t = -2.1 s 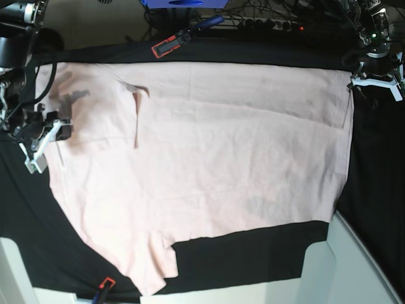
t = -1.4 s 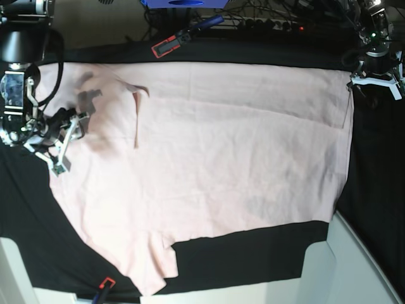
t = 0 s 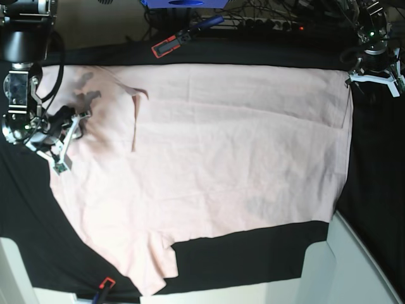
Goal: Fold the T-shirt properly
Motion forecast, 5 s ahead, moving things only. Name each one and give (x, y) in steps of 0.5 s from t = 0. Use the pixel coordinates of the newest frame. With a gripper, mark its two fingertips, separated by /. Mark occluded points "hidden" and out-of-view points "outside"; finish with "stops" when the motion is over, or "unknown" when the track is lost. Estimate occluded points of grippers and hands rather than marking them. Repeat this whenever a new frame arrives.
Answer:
robot's left gripper: (385, 87)/(368, 98) (385, 87)/(368, 98) (385, 87)/(368, 98) (385, 87)/(368, 98) (385, 87)/(369, 97) (385, 86)/(369, 96) (385, 88)/(368, 98) (384, 85)/(367, 95) (366, 65)/(351, 76) (363, 63)/(347, 73) (378, 95)/(360, 104)
robot's right gripper: (79, 131)/(65, 137) (74, 134)/(71, 135) (71, 140)/(70, 140) (67, 150)/(67, 151) (87, 149)/(86, 149) (81, 148)/(78, 149) (45, 165)/(27, 166) (31, 117)/(15, 115) (37, 84)/(23, 79) (50, 83)/(33, 73) (19, 105)/outside

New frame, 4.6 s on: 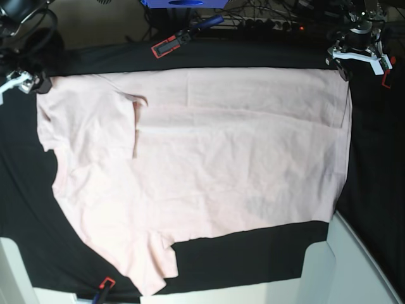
robot's left gripper: (359, 66)/(343, 75) (383, 114)/(366, 122) (343, 180)/(323, 183) (320, 190)/(300, 192) (329, 193)/(309, 194) (362, 158)/(341, 161) (366, 167)/(346, 172) (369, 162)/(349, 167) (369, 159)/(349, 163) stops
robot's right gripper: (49, 86)/(32, 74) (24, 143)/(0, 140) (94, 201)/(70, 205) (87, 207)/(63, 208) (77, 205)/(55, 206) (15, 159)/(0, 143) (22, 100)/(12, 82) (48, 91)/(38, 75) (51, 94)/(42, 79) (56, 87)/(54, 84) (59, 80)/(58, 79)

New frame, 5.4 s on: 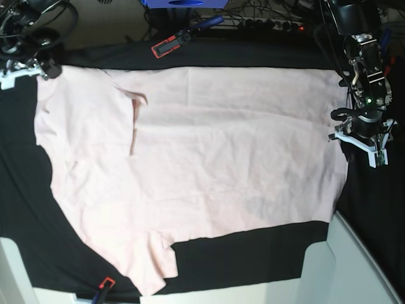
pale pink T-shirt: (189, 157) (178, 150) (173, 146) stops
robot's left gripper: (367, 151)/(347, 156) (367, 153)/(347, 157) (367, 153)/(347, 157) (367, 152)/(347, 157) (367, 153)/(347, 157) (365, 154)/(345, 158) (365, 153)/(345, 157) (365, 151)/(345, 155) (365, 149)/(345, 153) (359, 155)/(331, 165) (330, 174)/(302, 183)
robot's right gripper: (58, 74)/(57, 73) (43, 58)/(42, 57) (48, 45)/(48, 44) (51, 42)/(50, 40) (22, 54)/(12, 45) (8, 182)/outside (51, 192)/(32, 187) (79, 182)/(58, 180) (73, 179)/(52, 177) (74, 179)/(54, 176) (76, 180)/(55, 177)

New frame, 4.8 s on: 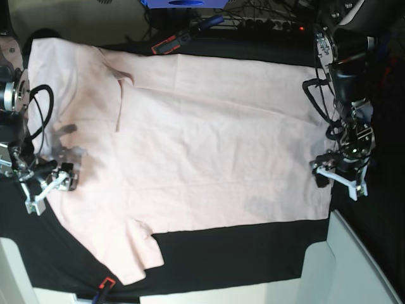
pale pink T-shirt: (172, 145) (172, 145) (172, 145) (173, 145) (171, 145) (169, 145) (165, 136) (164, 129) stops
robot's left gripper: (350, 170)/(322, 181) (331, 175)/(303, 186) (328, 173)/(317, 178) (323, 172)/(322, 173) (313, 173)/(312, 173) (320, 183)/(319, 184) (321, 163)/(320, 164) (325, 141)/(324, 141) (353, 131)/(339, 134) (345, 162)/(328, 167) (325, 159)/(309, 164)
robot's right gripper: (76, 180)/(55, 177) (76, 180)/(56, 177) (76, 180)/(56, 177) (67, 177)/(65, 177) (61, 181)/(60, 181) (47, 189)/(47, 188) (38, 172)/(37, 172) (33, 150)/(33, 150) (39, 144)/(17, 143) (54, 196)/(30, 197) (68, 188)/(46, 185)

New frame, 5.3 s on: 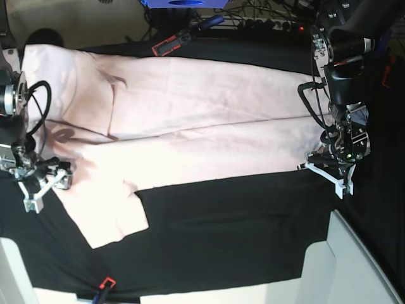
pale pink T-shirt: (162, 127) (162, 127) (163, 130) (166, 136) (169, 141) (171, 144) (167, 133) (161, 119) (159, 116) stops
robot's left gripper: (327, 158)/(311, 163) (321, 159)/(319, 159) (318, 164)/(316, 164) (328, 189)/(327, 190) (332, 207)/(331, 207) (338, 227)/(336, 228) (327, 211)/(326, 211) (326, 172)/(324, 173) (330, 136)/(328, 136) (324, 117)/(323, 117) (325, 120)/(323, 120)
robot's right gripper: (69, 182)/(47, 180) (59, 179)/(56, 178) (57, 183)/(56, 183) (42, 206)/(41, 206) (30, 218)/(30, 218) (26, 218)/(25, 218) (27, 204)/(27, 204) (26, 155)/(25, 155) (39, 131)/(38, 131) (40, 125)/(39, 125) (41, 125)/(35, 125)

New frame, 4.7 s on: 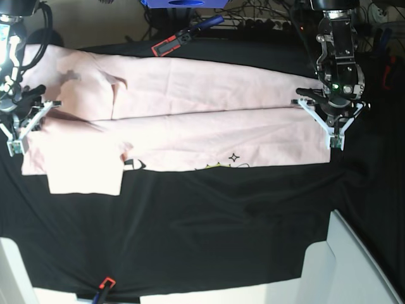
robot's left gripper: (324, 116)/(322, 116) (332, 117)/(317, 116) (369, 141)/(352, 144) (369, 145)/(352, 148) (368, 138)/(352, 140) (368, 138)/(351, 141) (367, 138)/(351, 140) (366, 139)/(349, 142) (366, 140)/(349, 142) (367, 142)/(351, 144) (366, 143)/(349, 146)
robot's right gripper: (40, 125)/(39, 125) (41, 118)/(25, 118) (20, 139)/(3, 138) (51, 165)/(35, 167) (67, 180)/(51, 182) (76, 181)/(59, 183) (70, 182)/(69, 182) (58, 182)/(57, 182) (64, 145)/(63, 145) (84, 102)/(83, 103) (88, 88)/(82, 91)

